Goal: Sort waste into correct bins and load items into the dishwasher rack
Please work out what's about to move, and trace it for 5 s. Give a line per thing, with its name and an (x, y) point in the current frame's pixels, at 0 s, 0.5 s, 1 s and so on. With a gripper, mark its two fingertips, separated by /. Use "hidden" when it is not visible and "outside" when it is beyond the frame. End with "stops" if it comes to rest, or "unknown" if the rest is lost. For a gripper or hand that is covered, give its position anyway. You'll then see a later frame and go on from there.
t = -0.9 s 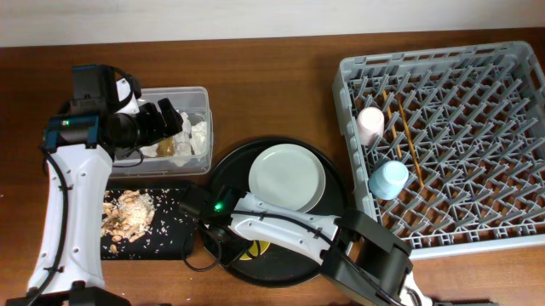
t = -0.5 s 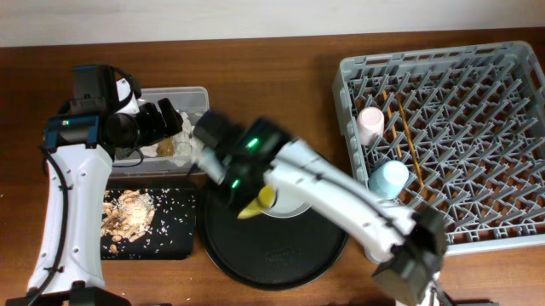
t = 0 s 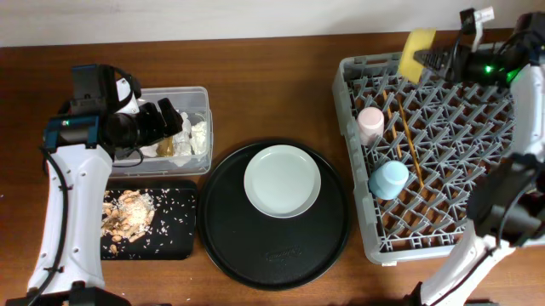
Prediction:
yellow bowl: (416, 55) (421, 105) hidden (422, 105) stops
pale grey plate: (282, 181) (282, 181) (282, 181) (284, 180) (294, 146) (372, 153) (418, 156) stops
robot's right gripper: (414, 56)/(414, 56) (446, 85)/(449, 98) (317, 144)/(361, 132) (250, 204)/(260, 198) (268, 176)/(268, 176) (402, 143)/(402, 143) (449, 63)/(493, 74) (343, 69)/(392, 60) (426, 217)/(490, 196) (365, 192)/(407, 182) (365, 192)/(407, 182)

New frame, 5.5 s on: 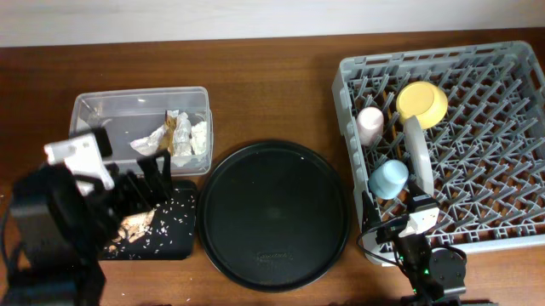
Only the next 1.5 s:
robot's left gripper: (118, 160)/(165, 146) (142, 183)/(184, 184) (150, 192)/(197, 198) (150, 192)/(197, 198)

